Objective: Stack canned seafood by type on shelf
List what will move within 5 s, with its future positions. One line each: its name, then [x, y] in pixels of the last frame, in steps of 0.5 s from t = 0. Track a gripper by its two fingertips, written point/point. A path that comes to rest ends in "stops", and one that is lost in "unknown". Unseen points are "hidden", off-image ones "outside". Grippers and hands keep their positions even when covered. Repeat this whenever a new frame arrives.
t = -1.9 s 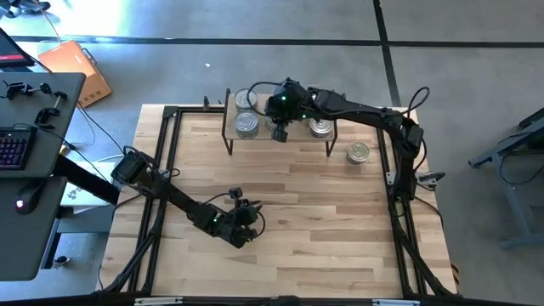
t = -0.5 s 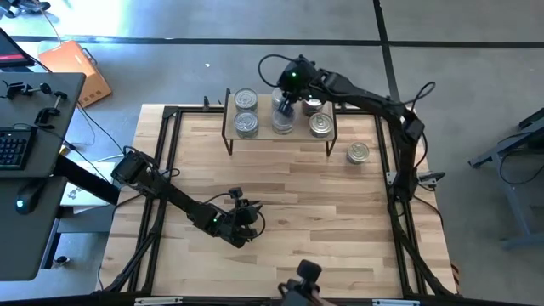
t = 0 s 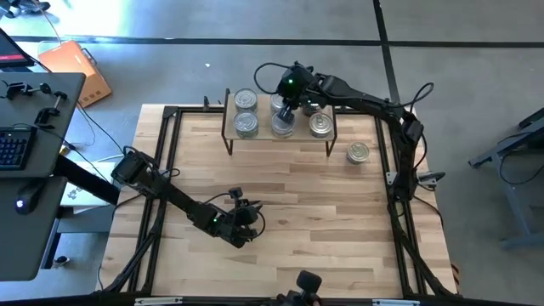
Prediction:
flat silver can with blue label: [358, 153] [358, 153] [358, 153] hidden hidden hidden hidden [309, 212] [303, 217] stops
robot's left gripper: [261, 201]/[262, 205] [261, 201]/[262, 205] [260, 203]/[262, 207] [266, 205]/[267, 209] [273, 207]/[274, 211] [273, 207]/[274, 211] [275, 208]/[275, 212] [281, 216]/[281, 220] [286, 223]/[285, 228] [295, 220]/[293, 228] [293, 223]/[290, 228]
robot's right gripper: [285, 102]/[285, 102] [284, 93]/[284, 93] [303, 153]/[303, 153] [343, 184]/[343, 184] [356, 151]/[356, 151] [355, 155]/[355, 155] [340, 177]/[340, 177] [310, 216]/[310, 216] [312, 233]/[308, 222] [306, 231]/[303, 223] [301, 225]/[301, 224]

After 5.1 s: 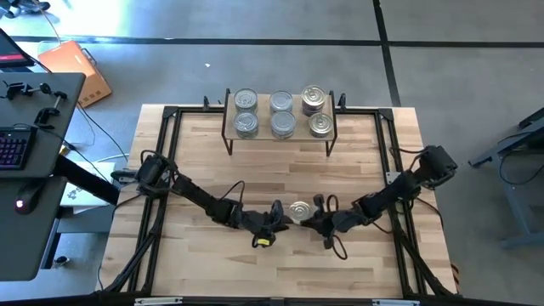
flat silver can with blue label: [300, 212] [299, 209] [298, 206] [296, 204] [296, 204] [295, 203] [293, 204] [290, 208] [293, 211] [295, 211] [305, 197]
robot's left gripper: [293, 222]/[290, 227] [296, 214]/[289, 223] [297, 209]/[292, 218] [293, 205]/[290, 214] [292, 205]/[289, 213] [291, 205]/[288, 212] [290, 202]/[289, 208] [291, 210]/[290, 217] [295, 209]/[294, 218] [295, 208]/[295, 218] [282, 197]/[282, 209]
robot's right gripper: [301, 224]/[301, 224] [299, 219]/[299, 219] [294, 215]/[294, 215] [295, 217]/[295, 217] [294, 219]/[294, 219] [293, 218]/[293, 218] [293, 223]/[293, 223] [297, 228]/[295, 221] [300, 221]/[297, 205] [296, 217]/[294, 207] [305, 210]/[304, 201]

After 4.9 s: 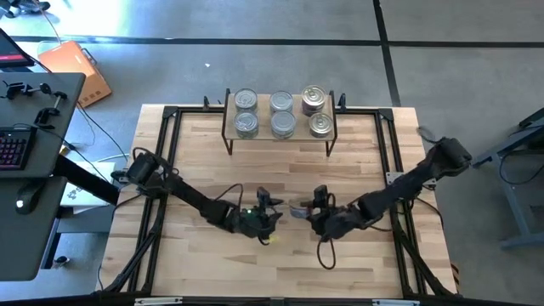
flat silver can with blue label: [301, 209] [320, 150] [324, 126] [322, 123] [321, 123] [320, 123] [320, 122] [320, 122] hidden hidden hidden
robot's right gripper: [302, 214]/[301, 205] [320, 161]/[320, 153] [323, 129]/[324, 119] [322, 131]/[324, 117] [321, 136]/[322, 118] [317, 133]/[318, 115] [319, 140]/[318, 123] [319, 137]/[319, 120] [325, 156]/[325, 139] [357, 175]/[360, 166] [362, 151]/[362, 151]

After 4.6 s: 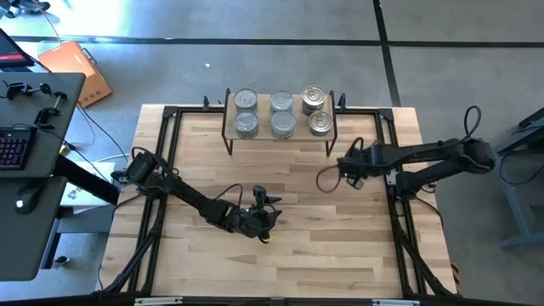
flat silver can with blue label: hidden hidden hidden hidden hidden [299, 216] [297, 207] [296, 209] [288, 217] [289, 213] [291, 210]
robot's left gripper: [281, 199]/[282, 210] [282, 199]/[282, 210] [283, 201]/[283, 212] [283, 204]/[283, 215] [286, 214]/[285, 225] [294, 214]/[289, 224] [298, 228]/[292, 239] [292, 206]/[287, 215] [297, 223]/[291, 233] [288, 219]/[283, 228] [287, 219]/[287, 219]
robot's right gripper: [360, 167]/[364, 162] [363, 152]/[363, 152] [362, 159]/[362, 159] [335, 191]/[335, 191] [300, 214]/[300, 214] [305, 230]/[301, 217] [315, 204]/[316, 190] [302, 220]/[302, 205] [310, 207]/[312, 192] [304, 220]/[304, 205] [305, 223]/[304, 208]

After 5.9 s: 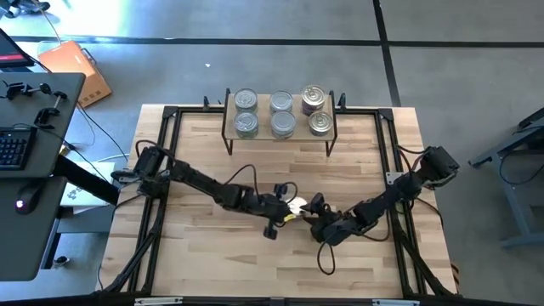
flat silver can with blue label: [297, 207] [298, 207] [300, 208] [305, 192] [315, 148] [322, 121] [321, 120] [320, 120] [318, 118] stops
robot's left gripper: [295, 215]/[295, 215] [298, 214]/[298, 214] [298, 213]/[298, 213] [283, 198]/[282, 204] [277, 198]/[277, 203] stops
robot's right gripper: [304, 218]/[300, 207] [302, 215]/[299, 202] [301, 215]/[300, 206] [309, 212]/[309, 203] [321, 150]/[322, 141] [327, 124]/[328, 114] [325, 132]/[325, 119] [321, 133]/[321, 121] [318, 139]/[318, 123] [321, 132]/[321, 115] [322, 128]/[323, 112]

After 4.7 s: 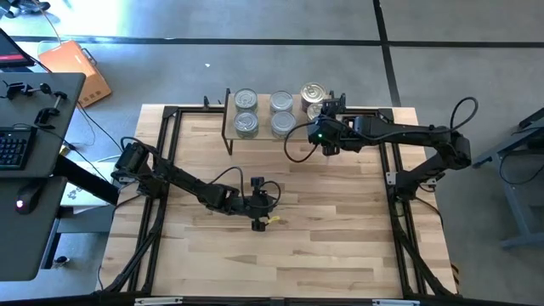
robot's left gripper: [276, 199]/[276, 204] [277, 201]/[277, 206] [277, 202]/[277, 207] [278, 201]/[278, 207] [278, 201]/[278, 207] [279, 199]/[280, 204] [267, 183]/[268, 188] [260, 168]/[262, 173] [254, 171]/[256, 176] stops
robot's right gripper: [322, 129]/[322, 113] [315, 123]/[317, 109] [316, 90]/[317, 89] [322, 98]/[322, 98] [326, 100]/[326, 100] [315, 93]/[315, 93] [286, 141]/[286, 141] [292, 138]/[292, 138] [295, 132]/[295, 132] [293, 134]/[293, 134] [290, 135]/[290, 135]

